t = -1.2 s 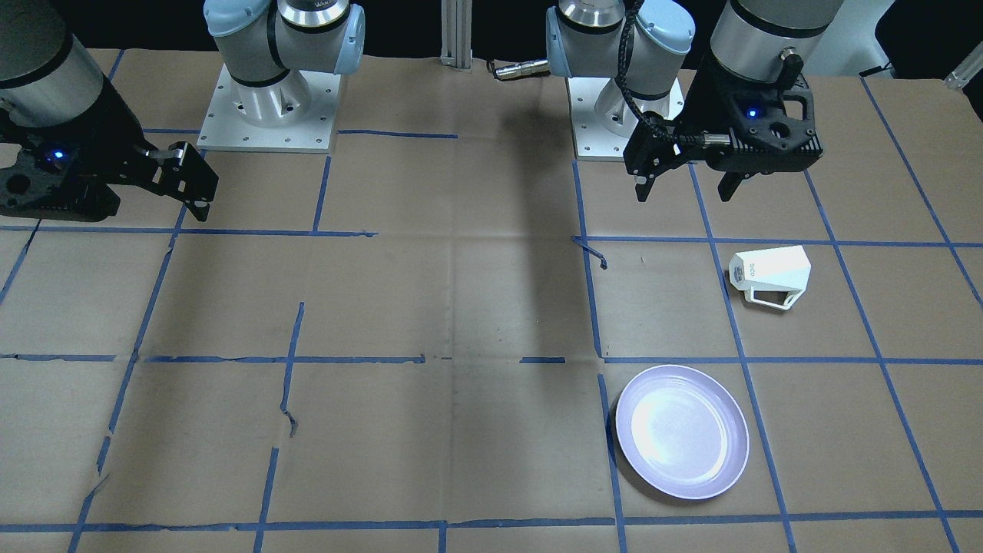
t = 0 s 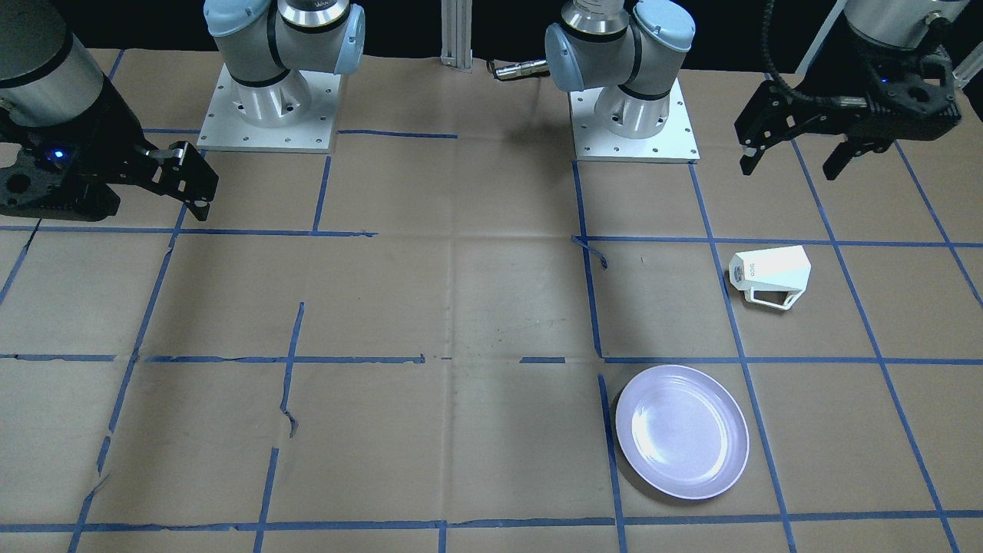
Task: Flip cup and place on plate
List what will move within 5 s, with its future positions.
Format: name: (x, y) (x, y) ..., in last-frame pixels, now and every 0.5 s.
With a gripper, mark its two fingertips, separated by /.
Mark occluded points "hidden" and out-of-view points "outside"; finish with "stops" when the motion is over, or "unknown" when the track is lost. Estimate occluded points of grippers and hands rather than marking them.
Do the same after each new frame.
white faceted cup with handle: (771, 273) (771, 273) (771, 273) (771, 273) (771, 273) (771, 273) (775, 273) (779, 273) (785, 275) (802, 287) (768, 333)
robot's left gripper: (824, 176)/(748, 171) (923, 158)/(852, 144) (951, 169)/(898, 147) (912, 216)/(880, 195) (866, 265)/(848, 241) (824, 282)/(815, 255) (788, 267)/(787, 242) (786, 255)/(786, 247) (805, 252)/(805, 251) (819, 261)/(818, 260) (792, 291)/(790, 290)

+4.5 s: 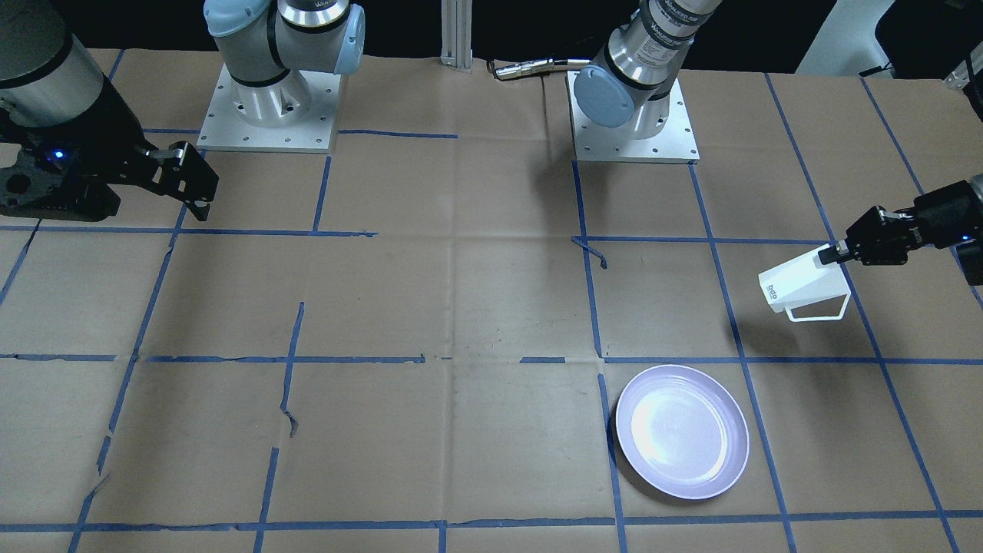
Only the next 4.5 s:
white faceted cup with handle: (805, 284) (770, 330) (736, 375) (712, 399) (698, 400) (690, 401) stops
robot's left gripper: (819, 260)/(818, 259) (796, 287)/(794, 287) (730, 342)/(728, 341) (690, 375)/(688, 374) (676, 379)/(674, 378) (678, 381)/(668, 376) (705, 375)/(651, 352) (705, 307)/(635, 290) (695, 245)/(621, 234) (694, 227)/(619, 217)

